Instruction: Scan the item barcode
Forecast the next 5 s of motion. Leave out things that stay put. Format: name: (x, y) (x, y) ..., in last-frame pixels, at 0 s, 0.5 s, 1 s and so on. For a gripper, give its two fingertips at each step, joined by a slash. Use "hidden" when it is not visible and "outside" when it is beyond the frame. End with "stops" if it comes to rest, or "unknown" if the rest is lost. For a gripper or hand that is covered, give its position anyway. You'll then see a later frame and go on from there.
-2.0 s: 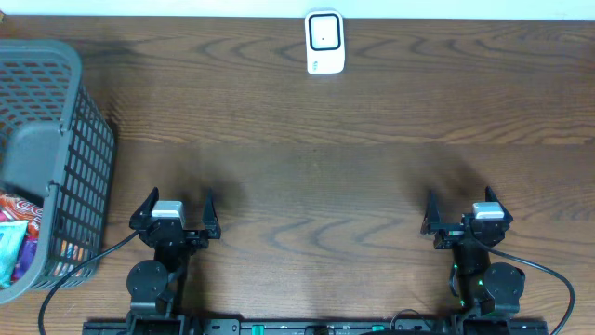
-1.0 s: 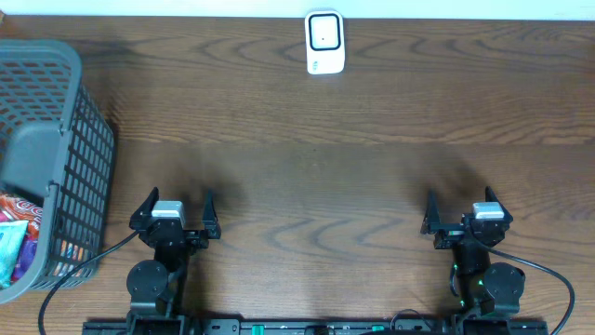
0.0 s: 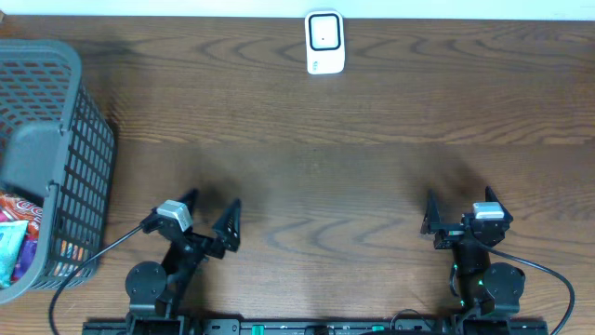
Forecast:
teal wipes packet: (7, 251) (7, 251) hidden hidden (7, 251) (7, 251) (7, 251) (7, 251) (7, 248) (7, 239) (6, 242)
left gripper: (195, 189)/(238, 199) (149, 162)/(201, 186) outside outside outside (7, 221)/(33, 214) (3, 231)/(26, 228) (3, 234)/(21, 233) (4, 233)/(19, 233) outside (2, 229)/(19, 229)

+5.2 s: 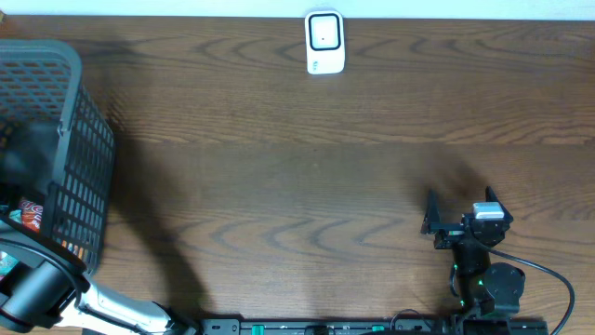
teal wipes packet: (6, 243) (6, 238) (6, 224) (48, 185) (184, 115) (283, 96) (327, 151) stops
red snack bar: (20, 210) (30, 206) (46, 192) (54, 185) (54, 185) (54, 185) (54, 185) (54, 185) (54, 185) (54, 185) (48, 182)
left gripper: (2, 229)/(19, 229) (1, 225)/(14, 225) (0, 212)/(9, 212) outside outside (281, 87)/(287, 109) (314, 141)/(340, 144) outside outside outside (42, 173)/(42, 189)

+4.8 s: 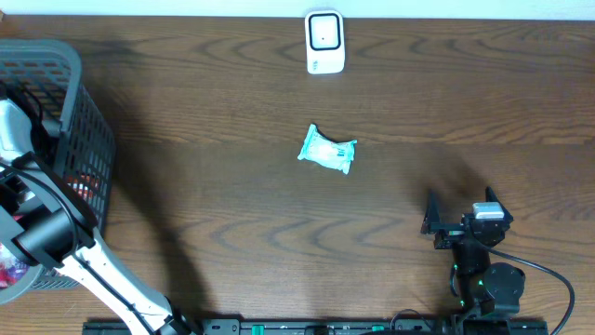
red snack bar: (54, 185) (39, 177) (3, 104) (147, 117) (292, 130) (291, 139) stops
purple and pink pack: (17, 248) (17, 248) (17, 248) (17, 248) (17, 248) (17, 248) (17, 248) (17, 248) (17, 248) (15, 245) (5, 169)
left gripper: (45, 177)/(45, 193) (39, 167)/(39, 182) outside outside (289, 132)/(305, 134) (203, 66)/(210, 81) (109, 103)/(119, 113) (9, 210)/(32, 203) (13, 229)/(37, 221) (13, 226)/(33, 220) outside

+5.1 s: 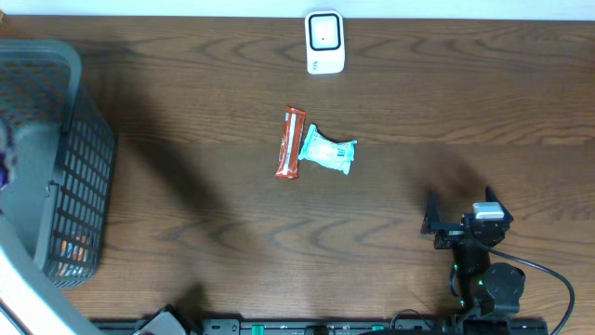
purple and pink pack: (3, 156) (165, 84) (298, 114) (332, 131) (363, 149) (387, 167) stops
left gripper: outside (178, 89)/(175, 119) (308, 123)/(298, 144) (344, 116)/(342, 138) (359, 116)/(364, 135) (268, 86)/(274, 94) (162, 86)/(162, 104) outside outside (33, 227)/(51, 216) (44, 239)/(60, 228)

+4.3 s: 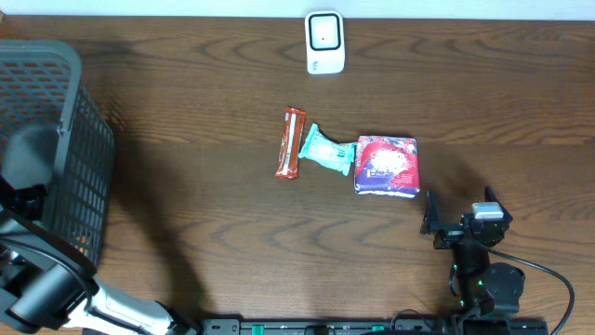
small orange packet: (71, 255) hidden hidden (54, 223) hidden (283, 100) (308, 143) (334, 187) (336, 193) (339, 198) (339, 199)
left gripper: (30, 223)/(48, 212) (41, 235)/(57, 224) (51, 247)/(65, 235) (48, 235)/(61, 223) outside (281, 87)/(279, 119) (301, 132)/(316, 149) (312, 167)/(340, 174) (287, 141)/(307, 159) (262, 115)/(273, 144) (258, 110)/(267, 140)
right gripper: (430, 191)/(488, 187) (430, 191)/(488, 187) (430, 191)/(488, 187) (430, 191)/(488, 187) (430, 191)/(488, 187) (430, 191)/(488, 187) (430, 191)/(488, 187) (433, 199)/(493, 189) (442, 220)/(504, 195) (451, 241)/(515, 201) (450, 167)/(469, 198)

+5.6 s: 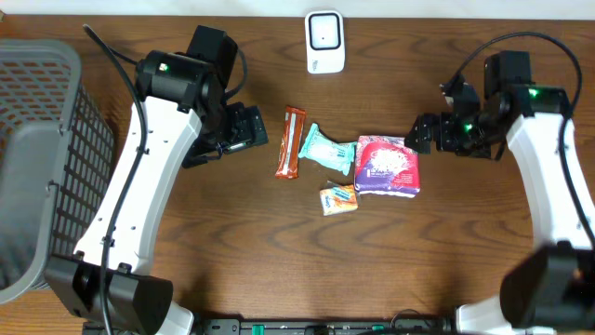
purple and pink pack: (387, 167) (387, 167) (410, 135) (418, 136) (402, 146) (396, 145) (414, 142) (419, 137) (412, 135) (387, 121) (419, 138)
right gripper: (405, 141)/(415, 151) (391, 162)/(411, 167) (416, 119)/(423, 133) (407, 128)/(415, 137) (372, 137)/(389, 139) (359, 132)/(379, 131) (375, 136)/(395, 132) (372, 162)/(395, 157) (384, 155)/(405, 151) (392, 122)/(406, 128) (437, 136)/(456, 154)

